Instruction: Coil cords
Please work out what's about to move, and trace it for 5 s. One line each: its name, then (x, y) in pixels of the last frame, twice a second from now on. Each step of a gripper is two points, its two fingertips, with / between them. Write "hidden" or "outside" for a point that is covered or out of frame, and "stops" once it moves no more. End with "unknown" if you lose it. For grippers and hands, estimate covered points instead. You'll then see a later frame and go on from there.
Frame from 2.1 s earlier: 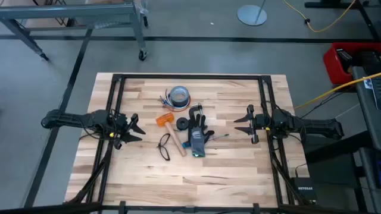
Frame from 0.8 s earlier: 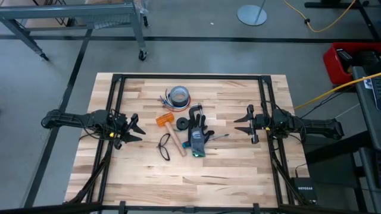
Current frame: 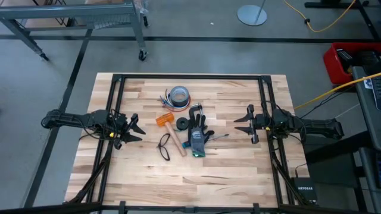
robot's left gripper: (146, 135)/(143, 141) (147, 118)/(147, 123) (132, 105)/(131, 111) (146, 108)/(145, 111) (159, 113)/(160, 115) (170, 120)/(173, 121) (173, 127)/(177, 128) (177, 125)/(181, 125) (177, 124)/(181, 123) (176, 128)/(180, 127) (179, 121)/(182, 122)
robot's right gripper: (235, 128)/(234, 122) (238, 122)/(237, 117) (240, 120)/(239, 115) (238, 115)/(238, 111) (237, 116)/(237, 111) (235, 117)/(235, 113) (234, 120)/(234, 117) (234, 120)/(234, 116) (234, 120)/(234, 117) (234, 122)/(234, 119) (234, 124)/(234, 120)

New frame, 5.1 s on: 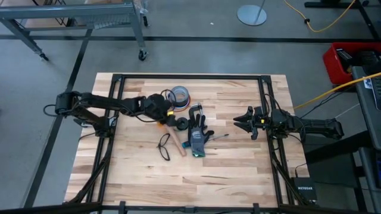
orange mallet with wooden handle: (171, 132) (171, 132) (171, 132) (171, 132) (171, 132) (171, 131) (167, 129) (152, 123) (143, 112) (151, 112) (150, 112)
robot's left gripper: (178, 125)/(180, 126) (176, 127)/(175, 131) (169, 120)/(168, 126) (170, 114)/(168, 120) (171, 121)/(168, 127) (171, 124)/(167, 129) (163, 123)/(160, 126) (150, 119)/(148, 122) (141, 109)/(140, 113) (148, 107)/(148, 113) (144, 107)/(143, 116)

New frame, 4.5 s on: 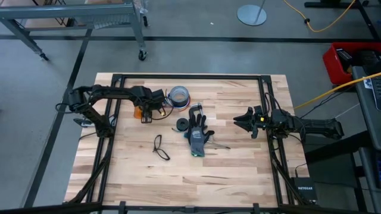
robot's left gripper: (148, 107)/(148, 113) (144, 107)/(143, 116) (144, 106)/(144, 115) (161, 107)/(162, 116) (179, 117)/(177, 126) (180, 124)/(178, 129) (181, 124)/(179, 127) (181, 125)/(179, 130) (182, 119)/(180, 124) (182, 118)/(182, 119) (182, 110)/(182, 110)

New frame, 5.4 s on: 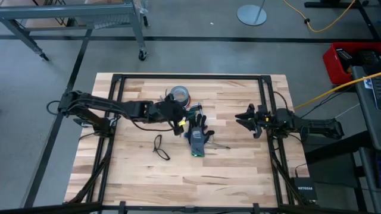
black spool of green wire: (189, 115) (199, 120) (209, 126) (208, 129) (208, 130) (207, 126) (207, 121) (206, 117) stops
robot's left gripper: (189, 112)/(189, 112) (201, 124)/(201, 124) (209, 122)/(209, 122) (209, 125)/(209, 125) (208, 128)/(208, 128) (209, 125)/(208, 126) (206, 109)/(206, 116) (194, 112)/(195, 119) (193, 114)/(193, 119) (193, 116)/(193, 116) (197, 114)/(197, 114)
robot's right gripper: (236, 121)/(235, 117) (233, 120)/(233, 115) (226, 122)/(225, 118) (215, 127)/(214, 122) (212, 129)/(211, 124) (211, 127)/(211, 127) (211, 122)/(211, 122) (211, 115)/(211, 115) stops

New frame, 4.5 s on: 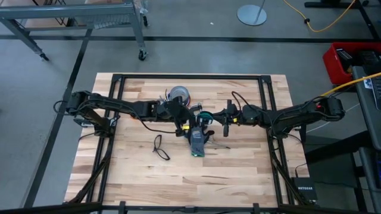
black spool of green wire: (205, 118) (205, 117) (205, 116) (205, 116) (205, 116) (205, 116) (205, 118) (204, 119) (204, 119) (208, 111) (208, 117)
robot's left gripper: (193, 116)/(193, 116) (197, 114)/(197, 114) (200, 113)/(200, 113) (194, 98)/(195, 101) (190, 93)/(192, 98) (188, 105)/(188, 110) (190, 105)/(190, 110) (192, 106)/(192, 111) (192, 108)/(192, 108) (200, 109)/(200, 110) (183, 110)/(183, 110)

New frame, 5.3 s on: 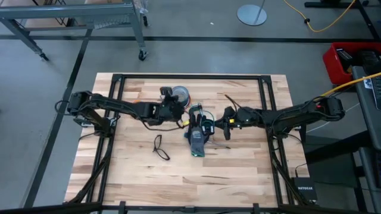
black spool of green wire: (208, 127) (215, 110) (218, 105) (219, 107) (220, 110) (215, 107) (216, 116) (221, 120) (223, 116) (223, 114) (221, 110)
robot's left gripper: (178, 95)/(178, 95) (197, 112)/(197, 112) (182, 129)/(182, 129) (167, 100)/(167, 100) (200, 95)/(200, 95) (195, 131)/(195, 131) (169, 112)/(169, 112) (174, 89)/(174, 89) (190, 75)/(190, 75) (202, 85)/(202, 85) (207, 113)/(207, 113)
robot's right gripper: (212, 123)/(212, 123) (224, 108)/(224, 108) (215, 99)/(215, 99) (218, 116)/(218, 116) (224, 111)/(224, 111) (220, 100)/(220, 100) (219, 117)/(219, 117) (227, 119)/(227, 119) (228, 116)/(228, 116) (229, 113)/(229, 113) (227, 107)/(227, 107)

